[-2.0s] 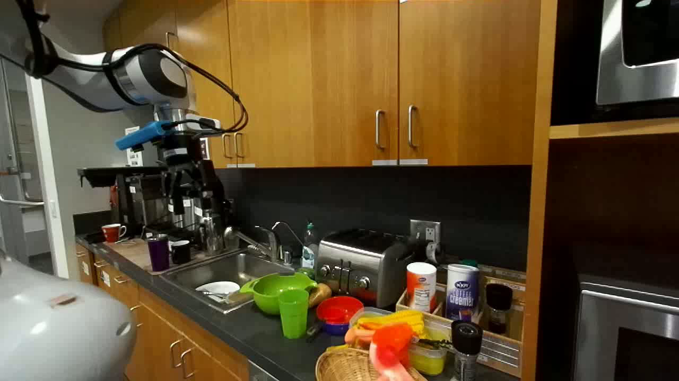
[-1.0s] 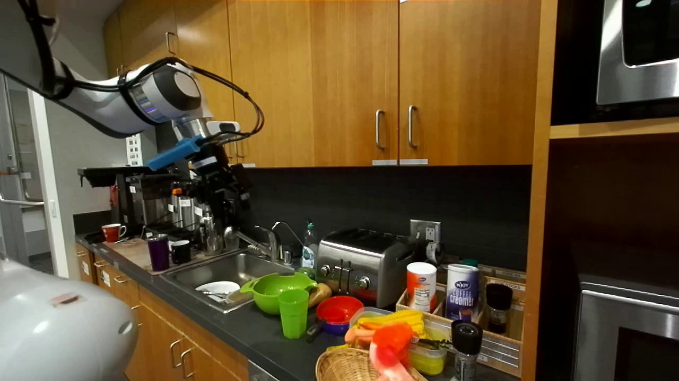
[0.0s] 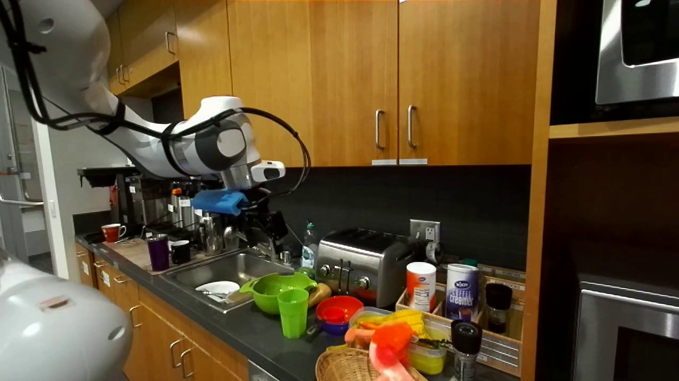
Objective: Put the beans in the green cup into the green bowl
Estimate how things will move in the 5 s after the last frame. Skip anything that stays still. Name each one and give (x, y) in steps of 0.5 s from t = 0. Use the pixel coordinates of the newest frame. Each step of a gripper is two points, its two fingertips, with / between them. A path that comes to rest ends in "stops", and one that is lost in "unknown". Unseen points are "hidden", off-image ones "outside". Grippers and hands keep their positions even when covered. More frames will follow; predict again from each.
gripper: (281, 252)/(256, 247) (266, 272)/(242, 262) (262, 274)/(238, 264) (264, 273)/(240, 263) (269, 268)/(244, 258) (272, 267)/(247, 254) (283, 275)/(258, 262) (296, 280)/(272, 266) (299, 285)/(276, 272) (305, 288)/(281, 276) (306, 294)/(281, 282)

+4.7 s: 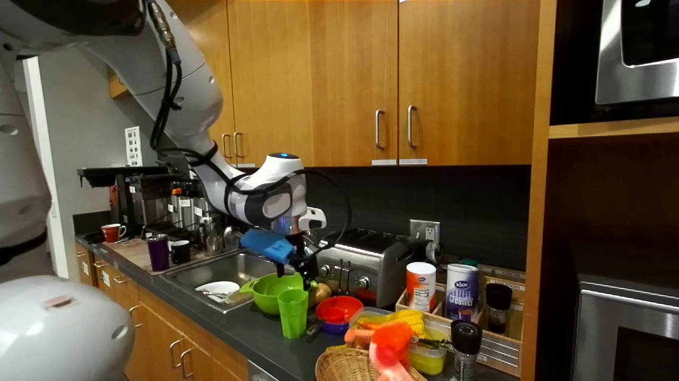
gripper: (307, 288)/(283, 277) (305, 297)/(280, 285) (305, 303)/(281, 291) (309, 305)/(284, 294) (314, 302)/(289, 292) (316, 299)/(291, 289) (316, 299)/(291, 289) (316, 300)/(291, 290) (317, 306)/(293, 294) stops

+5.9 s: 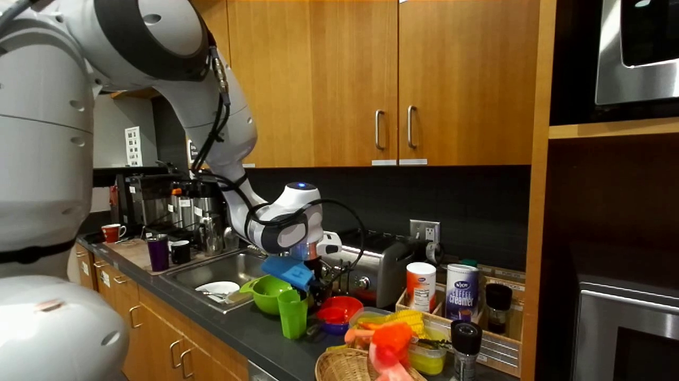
green plastic cup: (294, 313) (298, 312) (296, 309) (303, 293) (310, 277) (313, 266) (311, 263) (311, 254) stops
gripper: (319, 309)/(305, 302) (312, 305)/(311, 305) (310, 303)/(309, 302) (318, 288)/(316, 288) (325, 265)/(324, 265) (327, 253)/(325, 253) (320, 251)/(319, 251) (320, 240)/(319, 241) (317, 232)/(316, 232) stops

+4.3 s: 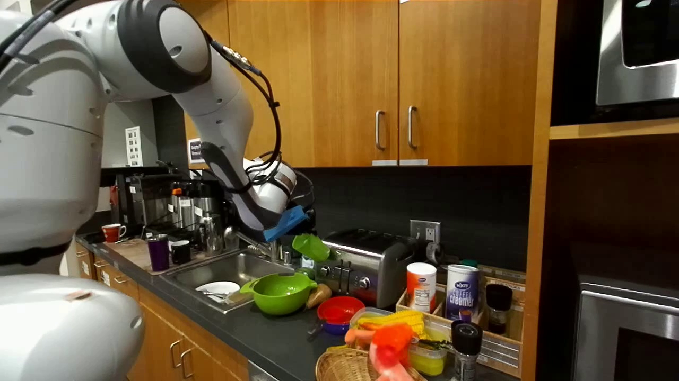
green plastic cup: (312, 248) (312, 250) (310, 249) (309, 248) (309, 248) (312, 246) (314, 244) (315, 242) (317, 241) (317, 235) (317, 234)
gripper: (316, 233)/(315, 233) (314, 235)/(313, 236) (311, 233)/(310, 234) (304, 232)/(304, 233) (302, 235)/(302, 236) (302, 234)/(302, 235) (304, 235)/(304, 236) (304, 238)/(304, 240) (305, 233)/(305, 234) (304, 227)/(304, 228) (304, 226)/(304, 227)

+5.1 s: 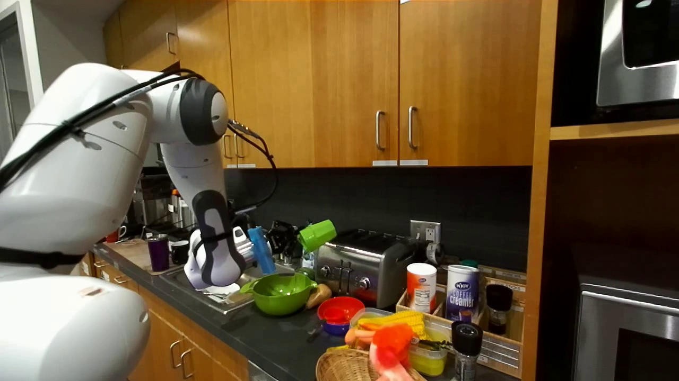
green plastic cup: (317, 234) (317, 235) (314, 234) (310, 231) (307, 228) (307, 226) (306, 225) (306, 225) (308, 228) (313, 231) (315, 232)
gripper: (304, 227)/(304, 228) (303, 228)/(304, 229) (301, 227)/(301, 228) (297, 225)/(297, 226) (293, 222)/(293, 223) (293, 220)/(293, 221) (292, 219)/(293, 220) (291, 219)/(292, 220) (296, 220)/(296, 221) (303, 221)/(304, 222) (305, 220)/(305, 221)

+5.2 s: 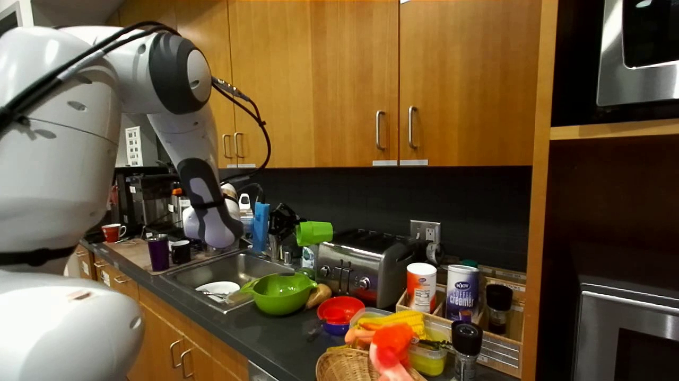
green plastic cup: (314, 233) (309, 242) (306, 246) (306, 246) (303, 247) (299, 253) (294, 255) (285, 261) (274, 279) (267, 293) (268, 298)
gripper: (305, 220)/(305, 221) (305, 227)/(304, 228) (306, 232)/(305, 233) (311, 233)/(310, 234) (313, 232)/(312, 232) (309, 242)/(307, 242) (308, 239)/(307, 239) (302, 249)/(300, 249) (288, 270)/(287, 270) (284, 283)/(282, 283) (288, 291)/(287, 291)

